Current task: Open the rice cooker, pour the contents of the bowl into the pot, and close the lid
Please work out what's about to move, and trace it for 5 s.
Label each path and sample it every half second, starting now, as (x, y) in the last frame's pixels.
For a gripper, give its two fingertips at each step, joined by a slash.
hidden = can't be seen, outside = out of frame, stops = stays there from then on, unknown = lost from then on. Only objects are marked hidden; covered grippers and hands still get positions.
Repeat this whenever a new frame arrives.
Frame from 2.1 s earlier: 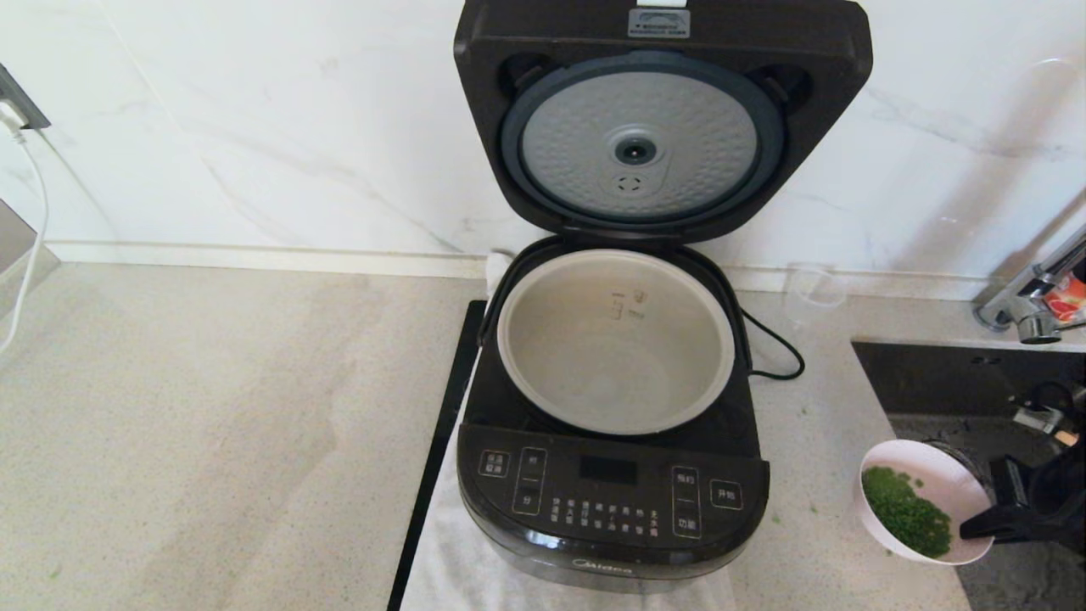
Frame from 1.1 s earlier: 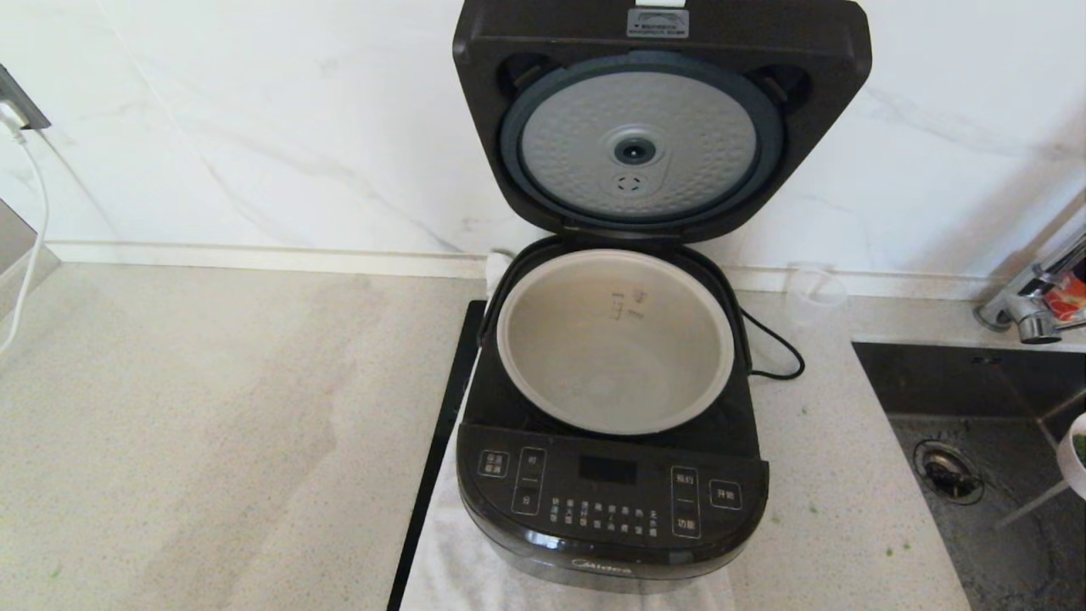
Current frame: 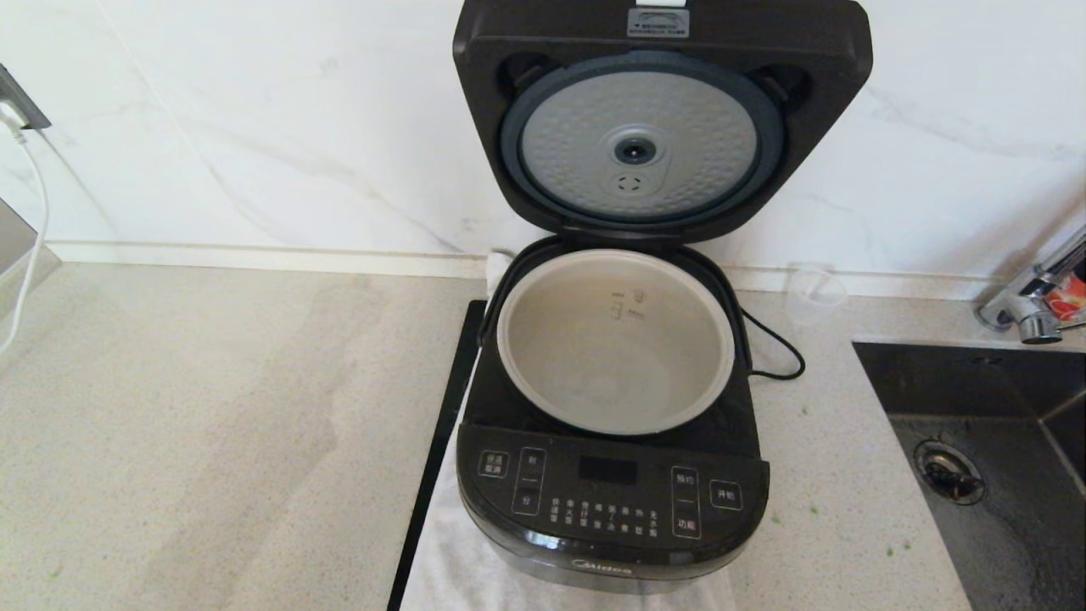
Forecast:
pink bowl: hidden hidden (1084, 443) (1025, 389) (961, 365) (897, 344) (848, 342) (812, 362) (763, 368) (705, 362) (665, 359)
right gripper: outside outside outside (1054, 419)/(1062, 433) (998, 396)/(1009, 410) (939, 371)/(952, 385) (894, 367)/(908, 379) (860, 381)/(874, 392) (811, 384)/(826, 394) (752, 378)/(767, 387) (712, 373)/(728, 382)

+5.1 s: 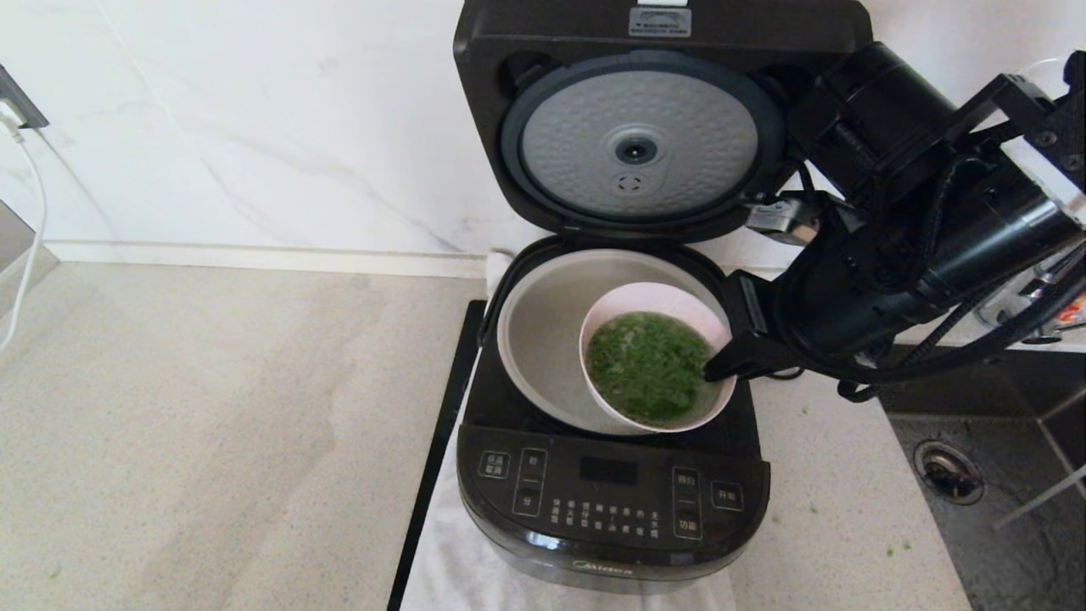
pink bowl: (657, 358) (627, 355) (610, 340) (615, 306) (622, 285) (625, 282) (627, 279) (628, 256) (626, 234) (612, 221) (604, 249)
right gripper: (704, 372)/(719, 380) (672, 369)/(688, 375) (655, 354)/(671, 361) (658, 320)/(673, 327) (664, 299)/(678, 306) (665, 297)/(679, 303) (667, 296)/(680, 301) (668, 281)/(680, 282) (666, 271)/(676, 265) (649, 268)/(659, 258) (639, 291)/(650, 282)

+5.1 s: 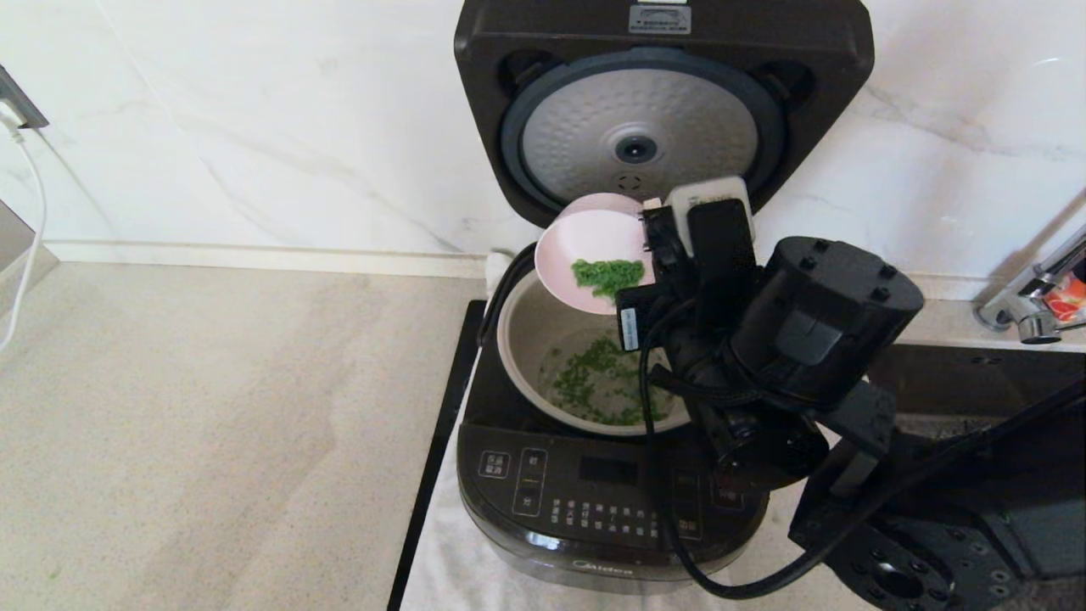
pink bowl: (602, 253) (690, 263) (777, 273) (883, 285) (1025, 331) hidden hidden hidden hidden hidden hidden
right gripper: (638, 294)/(648, 285) (728, 297)/(740, 297) (819, 301)/(833, 308) (927, 312)/(942, 325) outside outside outside outside outside outside outside

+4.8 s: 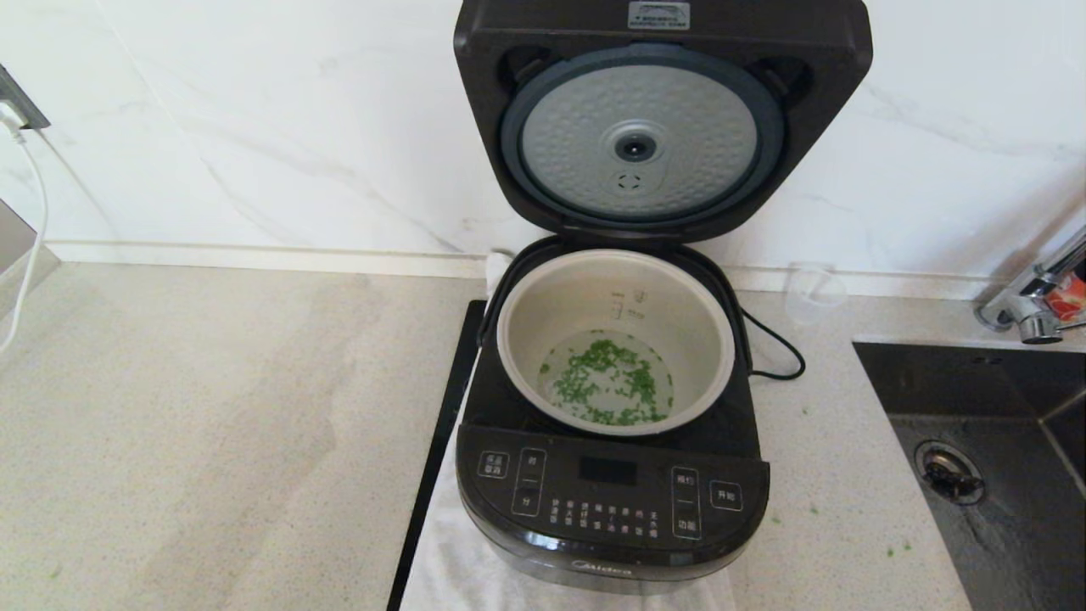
pink bowl: hidden hidden hidden (967, 363) (897, 331) (826, 326) (753, 333) (681, 331) (618, 324) (602, 313) (626, 285)
right gripper: outside outside outside (1007, 395)/(1018, 407) (945, 362)/(958, 375) (874, 353)/(889, 365) (799, 355)/(816, 365) (727, 351)/(744, 361) (663, 343)/(679, 350) (646, 330)/(661, 337) (669, 300)/(682, 307)

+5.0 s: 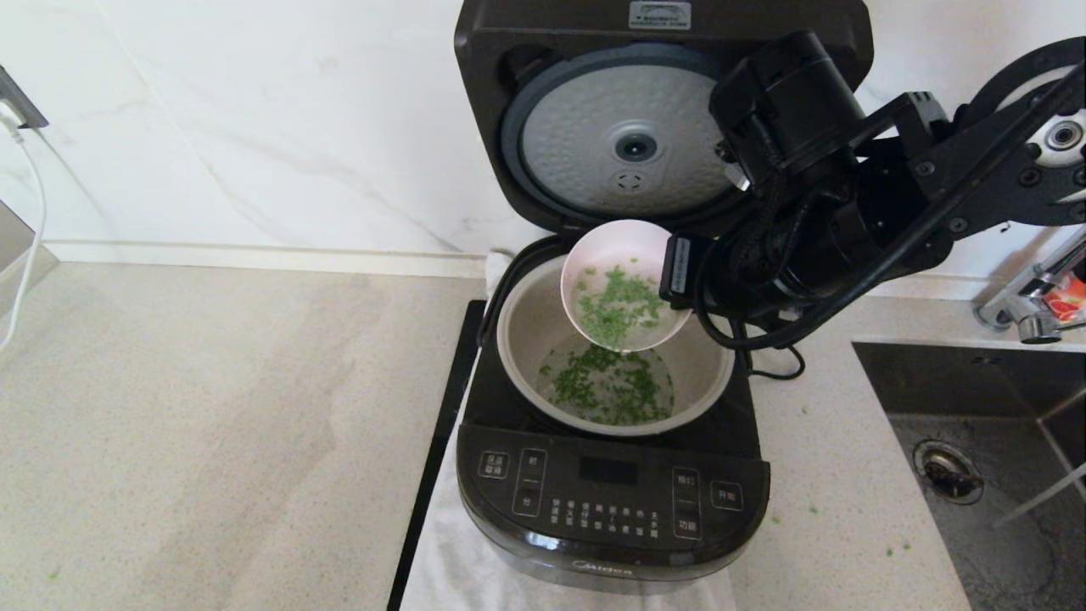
pink bowl: (626, 285) (634, 268) (624, 259) (619, 245) (613, 230) (615, 220) (643, 228) (671, 236) (830, 289) (1022, 354) hidden
right gripper: (669, 300)/(682, 307) (669, 284)/(683, 290) (656, 284)/(669, 287) (651, 278)/(663, 276) (646, 272)/(657, 265) (648, 266)/(659, 258) (682, 266)/(694, 266) (716, 266)/(729, 273) outside outside outside

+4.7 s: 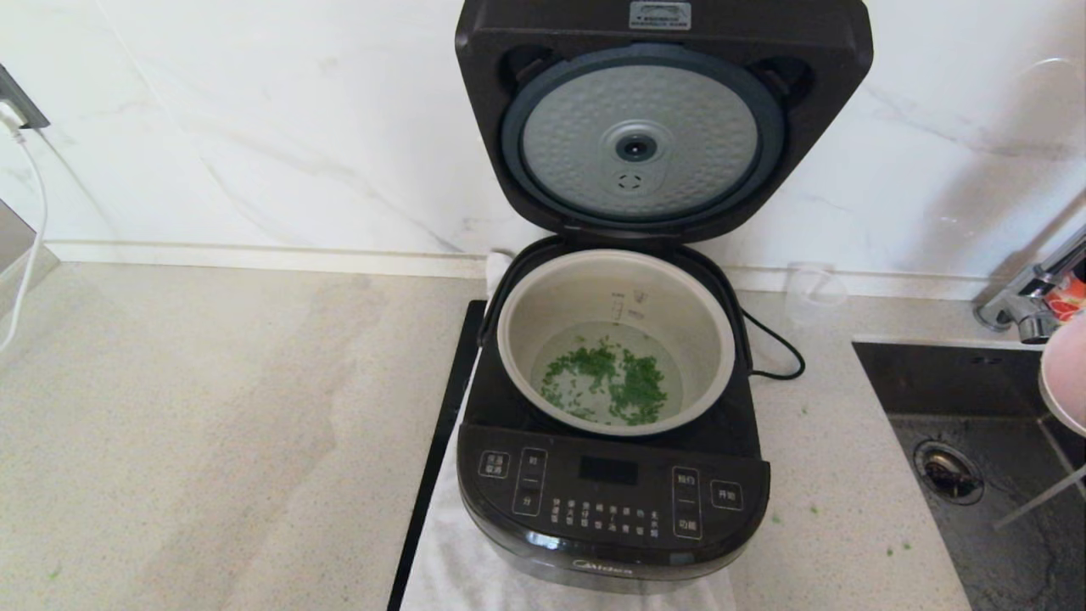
pink bowl: (1084, 375) hidden hidden hidden hidden hidden hidden (1084, 384) (1028, 360) (941, 337) (868, 327)
right gripper: outside outside outside outside outside outside outside outside (1025, 373)/(1037, 387) (984, 366)/(997, 380) (915, 355)/(930, 370)

